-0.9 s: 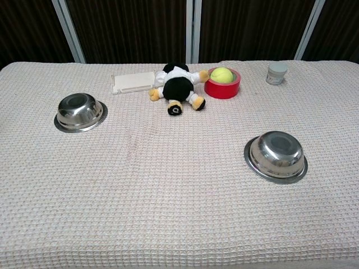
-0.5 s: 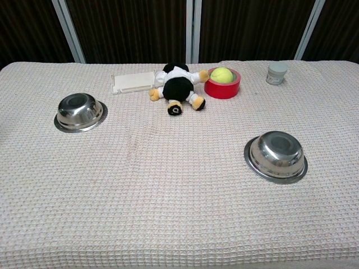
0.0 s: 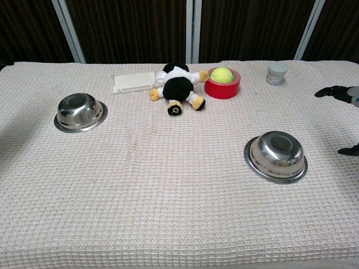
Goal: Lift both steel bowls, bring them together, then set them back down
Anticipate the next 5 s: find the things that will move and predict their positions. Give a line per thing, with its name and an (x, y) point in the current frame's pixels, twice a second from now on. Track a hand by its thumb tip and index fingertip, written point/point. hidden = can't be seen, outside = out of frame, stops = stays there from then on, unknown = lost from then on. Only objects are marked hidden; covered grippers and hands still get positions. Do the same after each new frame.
steel bowl: (81, 114) (81, 114) (81, 114) (81, 114) (77, 117) (74, 108) (70, 59) (92, 23) (138, 11) (143, 6) (140, 4)
steel bowl: (276, 157) (274, 156) (272, 154) (271, 154) (268, 151) (270, 136) (276, 84) (262, 38) (210, 16) (176, 12) (170, 9)
left robot hand: (0, 106)/(13, 63) (32, 112)/(62, 66) (49, 119)/(81, 76) (65, 128)/(96, 89) (70, 132)/(97, 101) (72, 121)/(90, 93) (71, 73)/(73, 37) (96, 31)/(87, 2) (148, 6)/(134, 0) (154, 1)/(140, 0) (147, 0)/(135, 0)
right robot hand: (338, 151)/(315, 95) (295, 159)/(275, 115) (283, 166)/(261, 125) (282, 168)/(259, 127) (277, 166)/(255, 125) (278, 153)/(260, 111) (274, 106)/(274, 57) (256, 54)/(271, 15) (206, 19)/(225, 0) (176, 16)/(194, 0) (171, 11)/(188, 0)

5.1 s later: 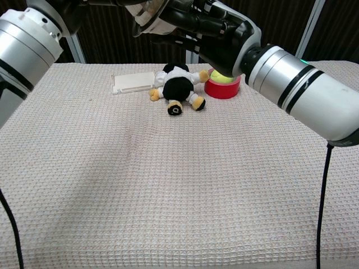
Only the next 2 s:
steel bowl: (146, 3) (96, 16) (75, 77) (85, 94) (87, 102)
steel bowl: (163, 9) (211, 26) (261, 106) (265, 134) (277, 145)
left robot hand: (153, 0)/(140, 0) (102, 19)/(98, 0) (77, 91)/(92, 55) (87, 107)/(102, 74) (90, 114)/(105, 83)
right robot hand: (160, 12)/(179, 0) (205, 45)/(227, 7) (266, 132)/(253, 79) (273, 158)/(257, 106) (287, 167)/(267, 116)

